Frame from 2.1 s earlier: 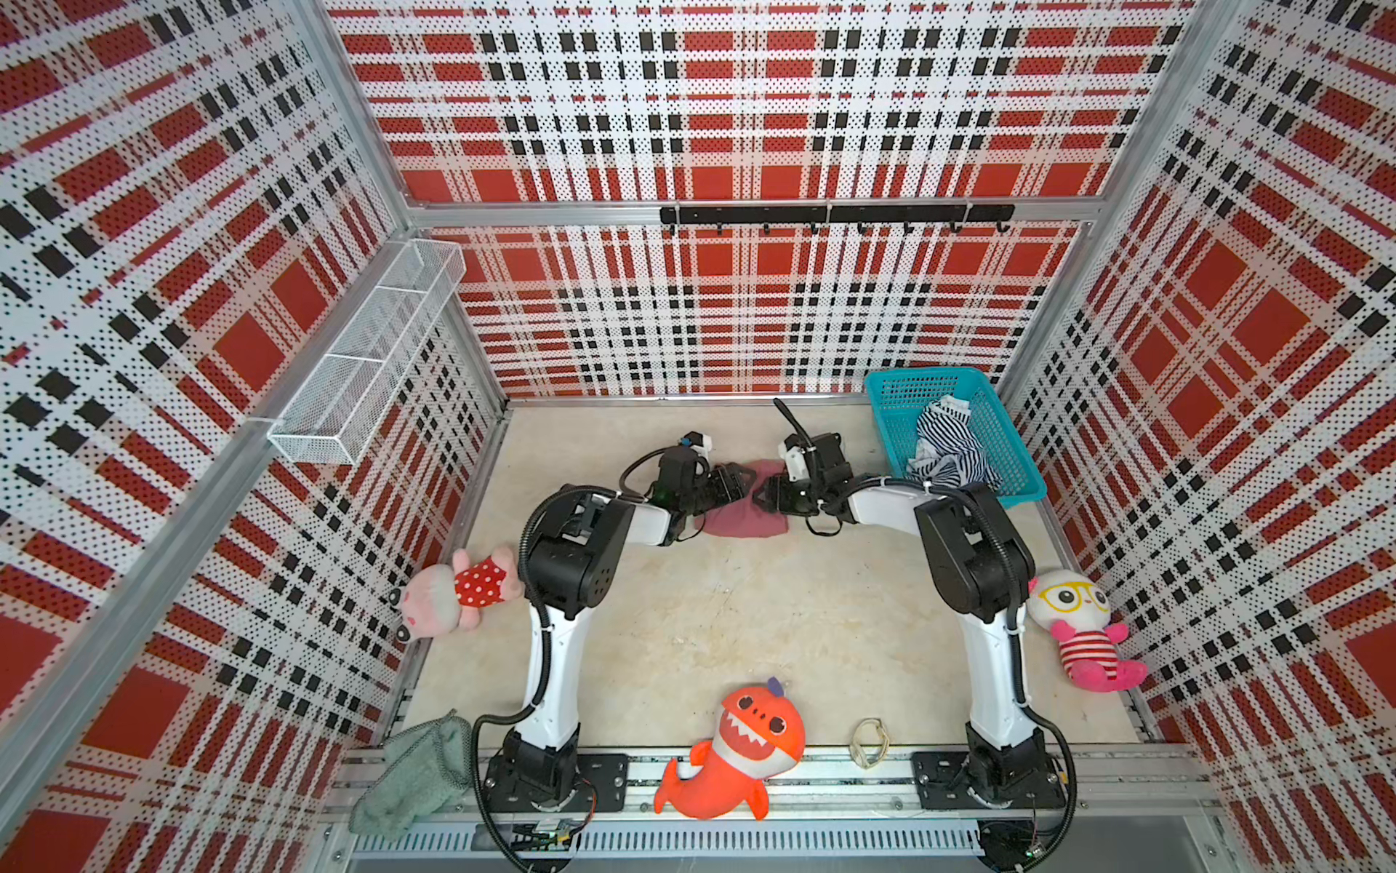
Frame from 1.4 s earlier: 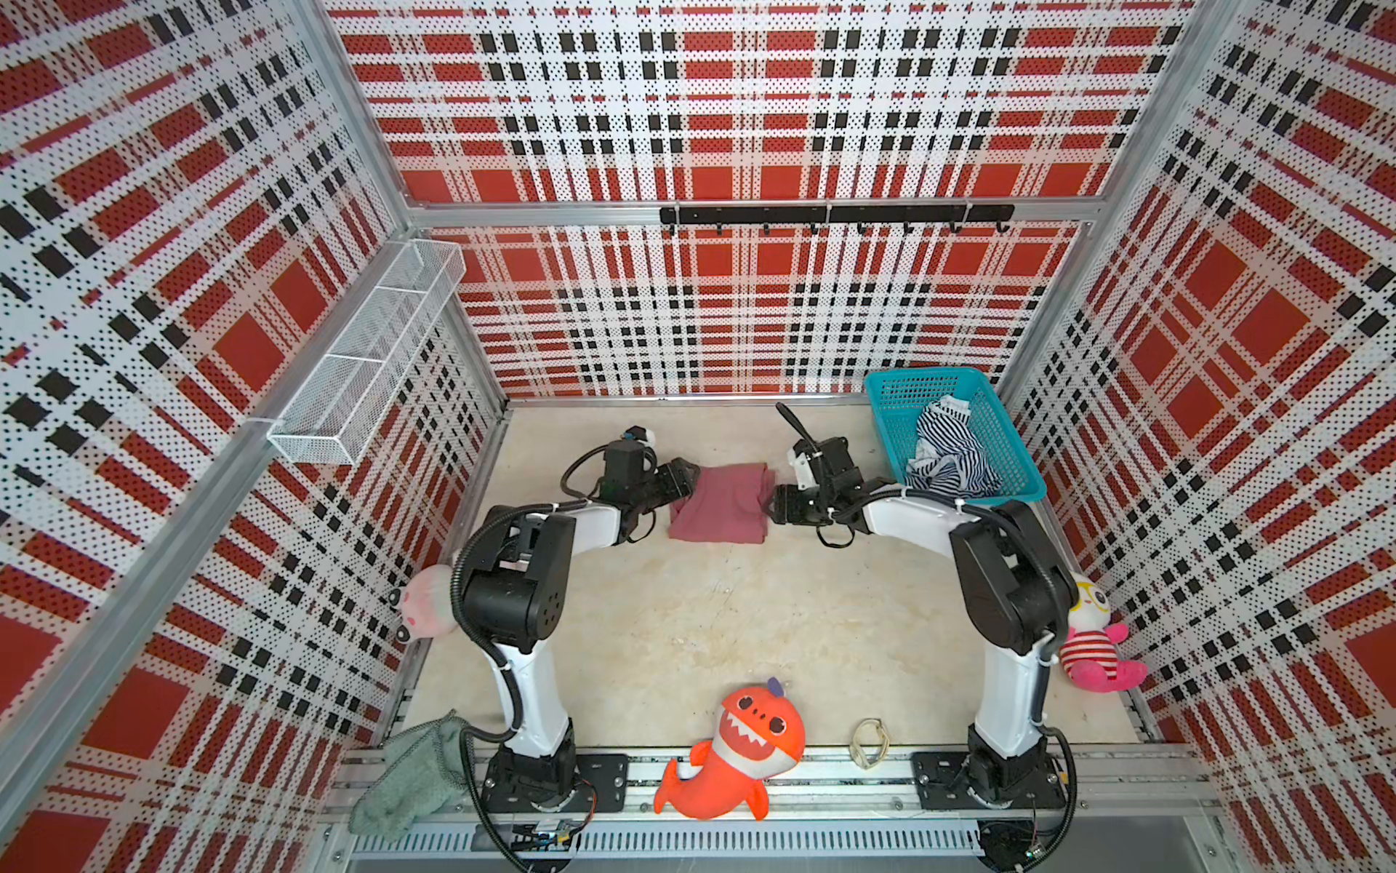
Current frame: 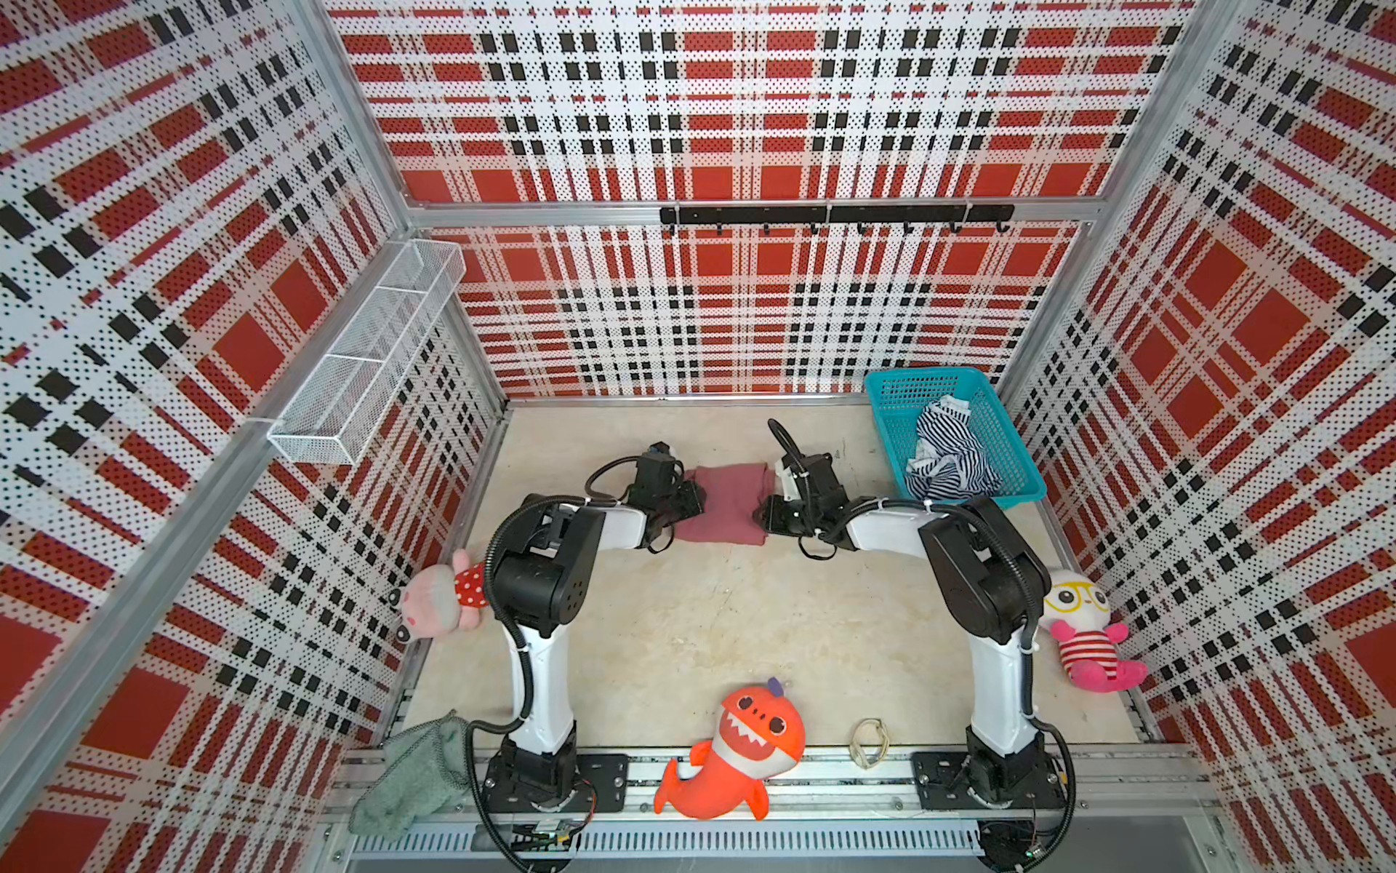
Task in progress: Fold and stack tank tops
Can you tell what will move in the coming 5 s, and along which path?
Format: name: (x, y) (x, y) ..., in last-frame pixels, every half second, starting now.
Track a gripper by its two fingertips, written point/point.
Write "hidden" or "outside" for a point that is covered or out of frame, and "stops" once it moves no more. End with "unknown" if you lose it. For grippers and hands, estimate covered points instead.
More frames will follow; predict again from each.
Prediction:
folded maroon tank top: (722, 504) (713, 493) (657, 454) (575, 438) (558, 441) stops
navy and white striped tank top: (951, 450) (951, 450) (951, 450) (951, 450) (951, 450) (951, 450) (950, 450) (905, 449) (796, 443) (801, 479) (806, 514)
left gripper: (702, 495)/(700, 511) (685, 488)/(684, 500) (633, 445)/(633, 454) (553, 438)/(553, 446) (537, 437)/(540, 450) (570, 446)/(578, 470) (646, 480)/(651, 513) (691, 498)/(690, 534) (707, 493)/(702, 528) (739, 520)/(737, 551) (772, 547)/(772, 574)
right gripper: (759, 509)/(759, 524) (764, 502)/(766, 518) (798, 473)/(807, 500) (868, 487)/(875, 517) (918, 471)/(921, 497) (949, 448)/(953, 467) (938, 443)/(942, 458) (913, 431)/(915, 442) (840, 423)/(842, 434) (849, 470)/(850, 486) (858, 517)/(858, 537)

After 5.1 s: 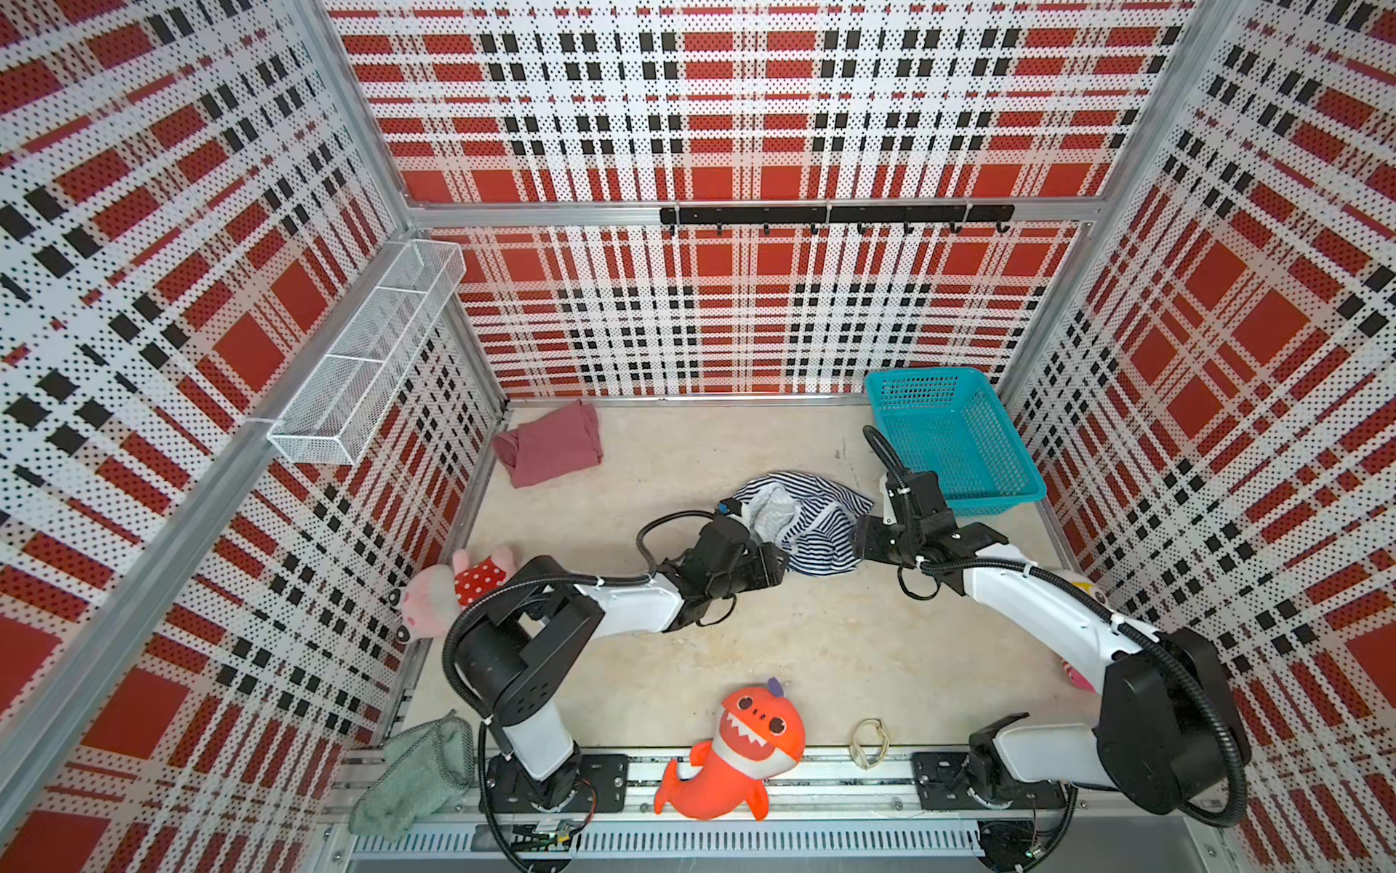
navy and white striped tank top: (807, 522) (807, 522) (807, 522) (773, 501) (730, 476) (700, 488) (745, 542) (757, 552) stops
left gripper: (779, 552)/(779, 578) (802, 540)/(796, 565) (794, 542)/(791, 556) (735, 483)/(735, 493) (664, 408)/(667, 417) (613, 397)/(617, 406) (626, 490)/(629, 498) (644, 470)/(648, 495) (709, 493)/(708, 516) (752, 517)/(748, 535) (744, 513)/(740, 527)
right gripper: (859, 526)/(859, 548) (865, 540)/(863, 566) (861, 549)/(857, 571) (867, 522)/(864, 541) (876, 488)/(875, 503) (875, 492)/(875, 505) (874, 583)/(874, 598) (878, 580)/(878, 605) (878, 574)/(877, 601) (875, 574)/(874, 599) (895, 561)/(893, 583)

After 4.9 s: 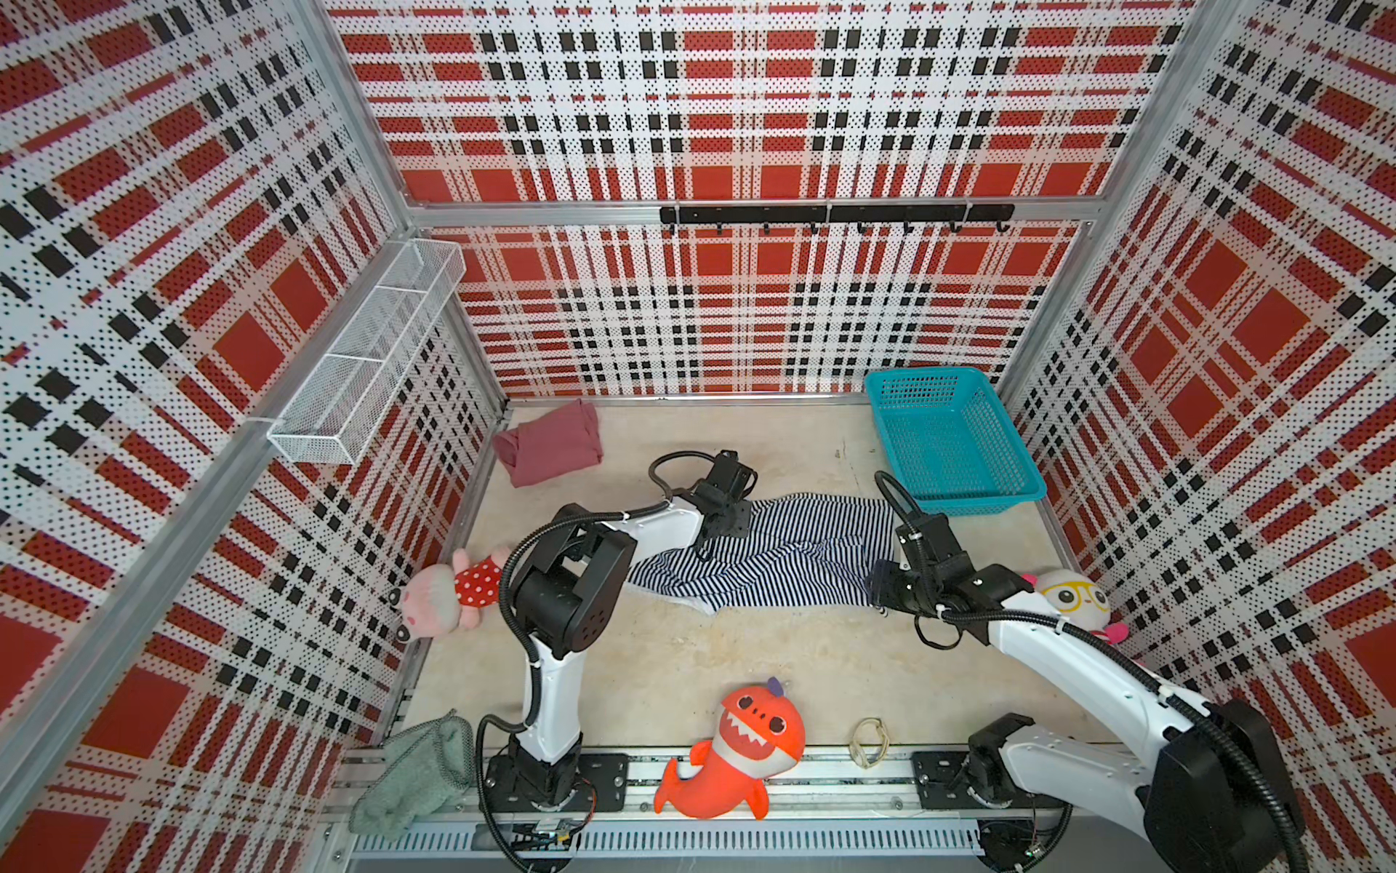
navy and white striped tank top: (757, 552) (755, 549) (750, 538) (744, 524) (744, 524) (742, 519) (735, 509) (731, 515) (730, 523) stops
left gripper: (748, 517)/(744, 530) (729, 498)/(727, 511) (716, 478)/(714, 493) (705, 458)/(702, 476) (733, 489)/(731, 504) (711, 474)/(709, 487) (696, 461)/(696, 471) (685, 497)/(685, 512) (675, 539)/(675, 557) (669, 573)/(669, 594) (674, 581)/(672, 597)
right gripper: (872, 574)/(872, 596) (986, 510)/(974, 534) (944, 498)/(935, 521) (844, 504)/(844, 526) (827, 500)/(827, 519) (829, 500)/(829, 515) (857, 539)/(857, 554) (845, 555)/(845, 571) (835, 562)/(835, 580) (827, 570)/(827, 589) (834, 580)/(834, 595)

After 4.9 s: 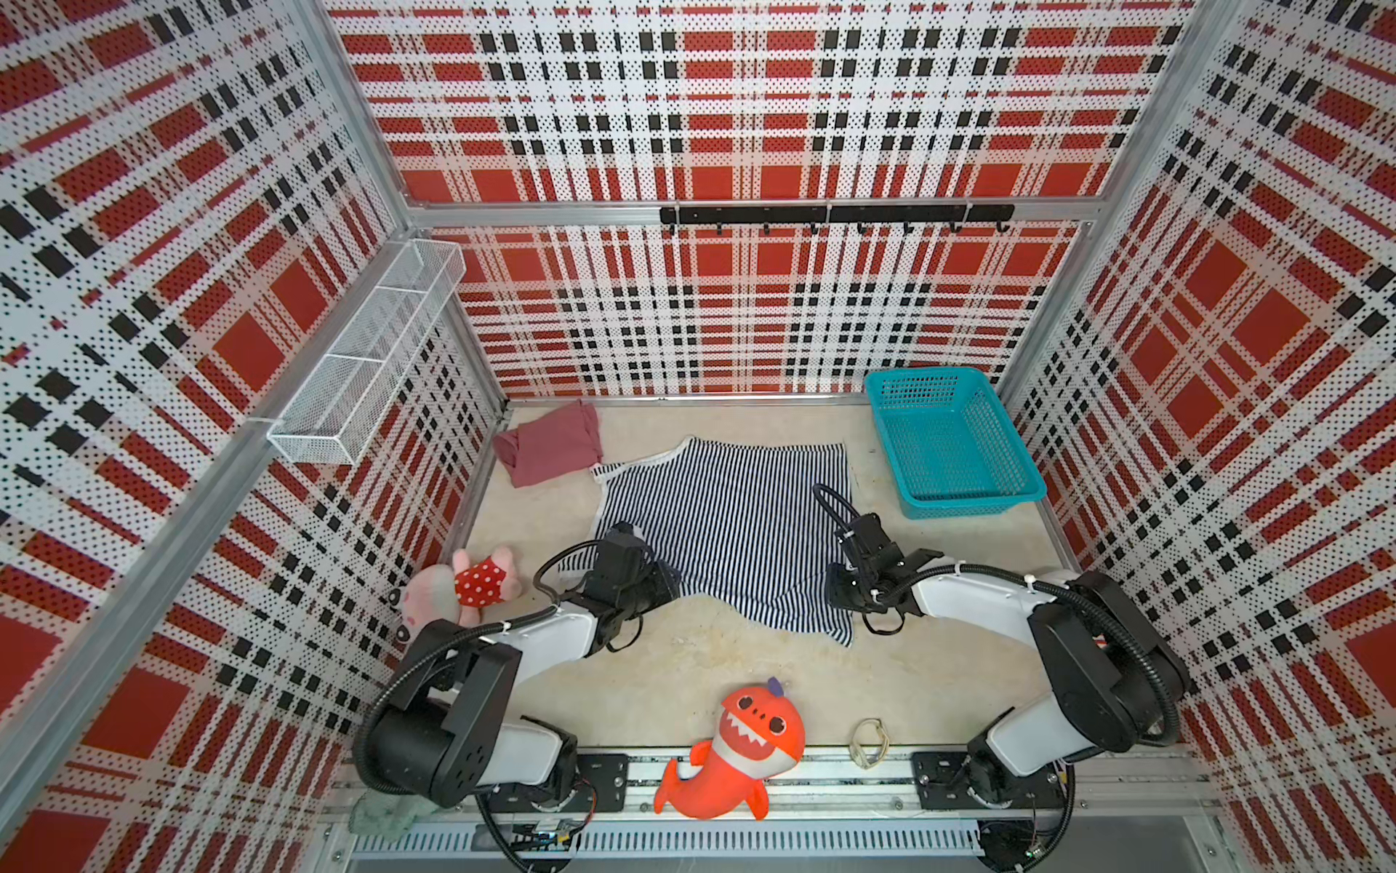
navy and white striped tank top: (729, 530) (746, 533) (748, 535) (748, 535) (747, 536) (751, 538) (760, 537) stops
left gripper: (676, 578)/(674, 594) (665, 594)/(663, 609) (696, 597)/(695, 621) (703, 604)/(699, 624) (695, 611)/(693, 625) (688, 602)/(686, 613) (685, 582)/(683, 593) (691, 562)/(688, 572) (692, 535)/(690, 549) (693, 507)/(691, 524) (698, 508)/(695, 526)
right gripper: (829, 581)/(829, 596) (855, 578)/(855, 594) (871, 576)/(869, 601) (890, 609)/(886, 632) (878, 615)/(877, 631) (879, 613)/(879, 626) (883, 599)/(883, 612) (874, 566)/(874, 579) (872, 536)/(874, 554) (872, 508)/(876, 531) (870, 512)/(873, 535)

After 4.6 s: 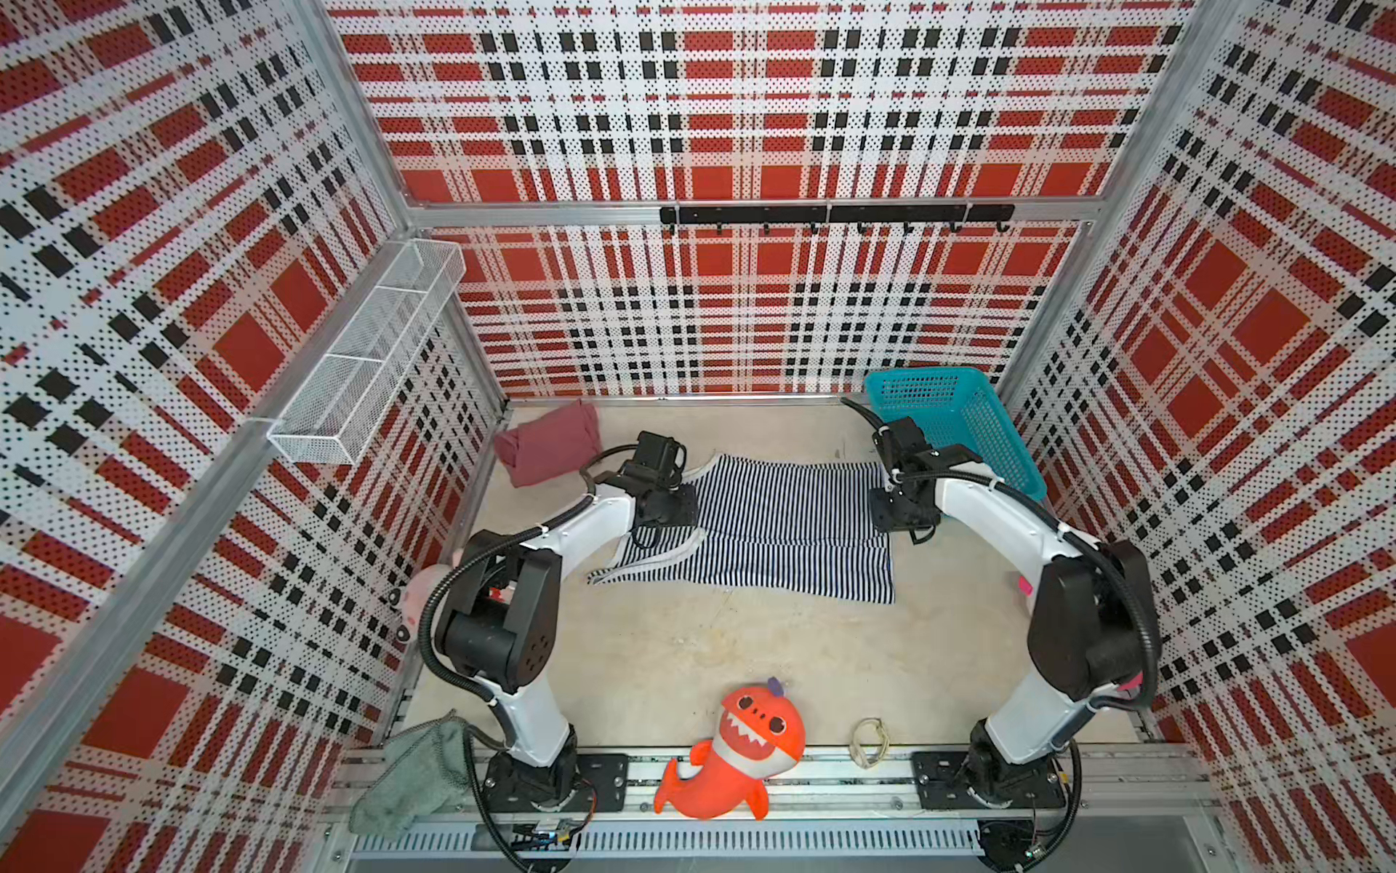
navy and white striped tank top: (761, 528) (761, 528) (761, 528) (761, 528) (761, 528) (762, 527) (766, 525) (769, 524) (760, 534) (742, 547) (728, 552)
left gripper: (694, 502)/(691, 519) (700, 510)/(696, 528) (705, 517)/(702, 536) (710, 522)/(705, 540) (711, 522)/(707, 536) (709, 521)/(706, 534) (712, 517)/(710, 530) (720, 514)/(718, 527) (708, 540)/(706, 553) (687, 546)/(685, 561) (688, 491)/(686, 510)
right gripper: (872, 502)/(877, 526) (870, 515)/(873, 537) (867, 527)/(868, 548) (868, 533)/(869, 551) (872, 529)/(873, 546) (870, 529)/(870, 545) (866, 526)/(867, 541) (857, 530)/(859, 545) (855, 554)/(856, 569) (847, 559)/(848, 575) (840, 501)/(843, 522)

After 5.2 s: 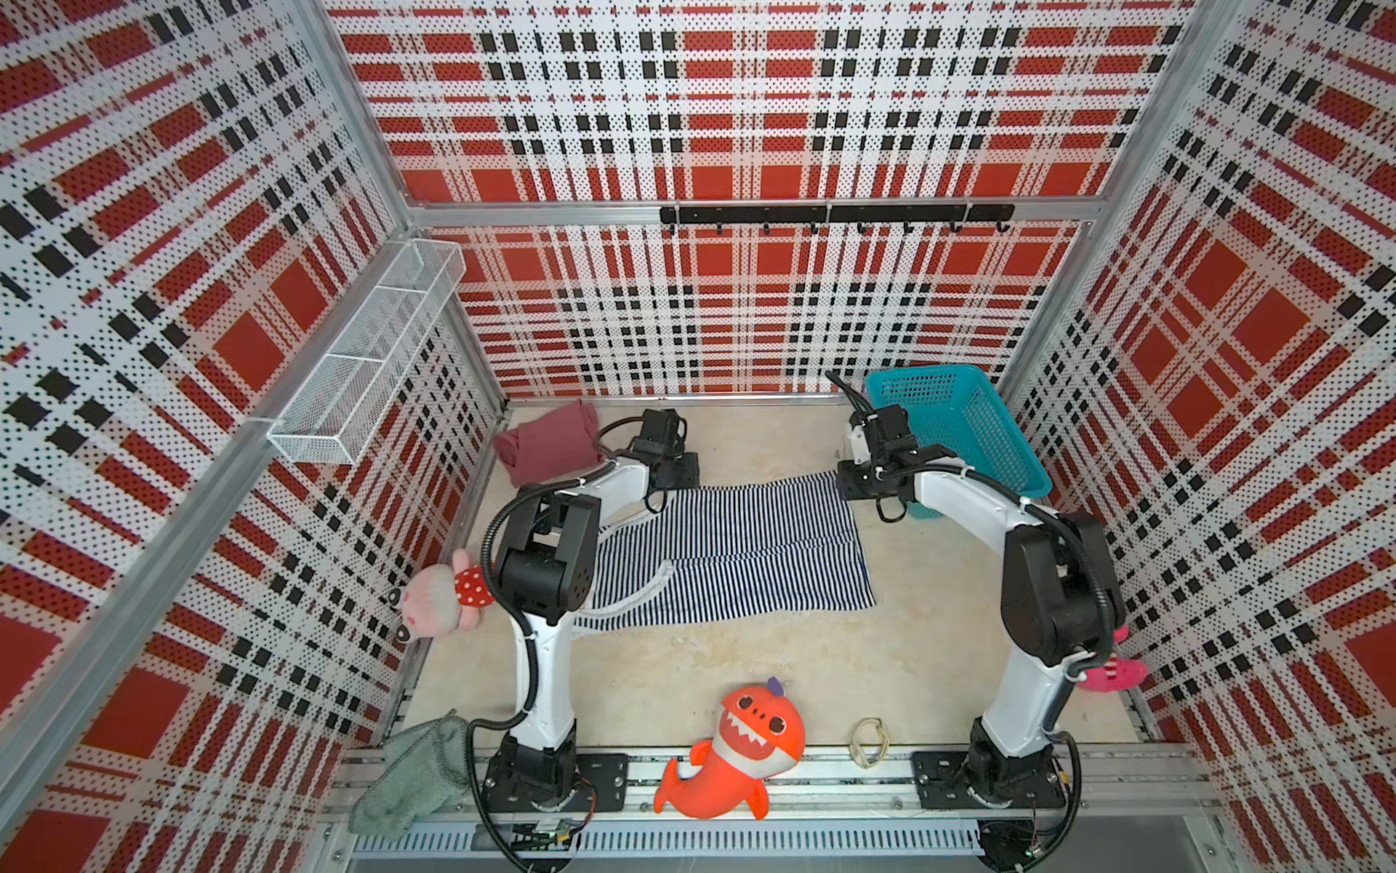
left gripper: (696, 465)/(694, 485) (692, 477)/(688, 495) (688, 486)/(684, 502) (688, 490)/(683, 503) (689, 492)/(685, 506) (691, 495)/(687, 508) (688, 509)/(684, 523) (684, 526)/(680, 542) (693, 538)/(688, 557) (694, 567)/(690, 584) (698, 532)/(696, 546)
right gripper: (840, 471)/(844, 495) (832, 469)/(835, 490) (825, 467)/(827, 484) (826, 470)/(829, 483) (835, 476)/(839, 490) (844, 483)/(849, 496) (854, 497)/(860, 515) (863, 513)/(872, 537) (869, 523)/(878, 550) (858, 554)/(861, 575) (855, 577)/(857, 593)

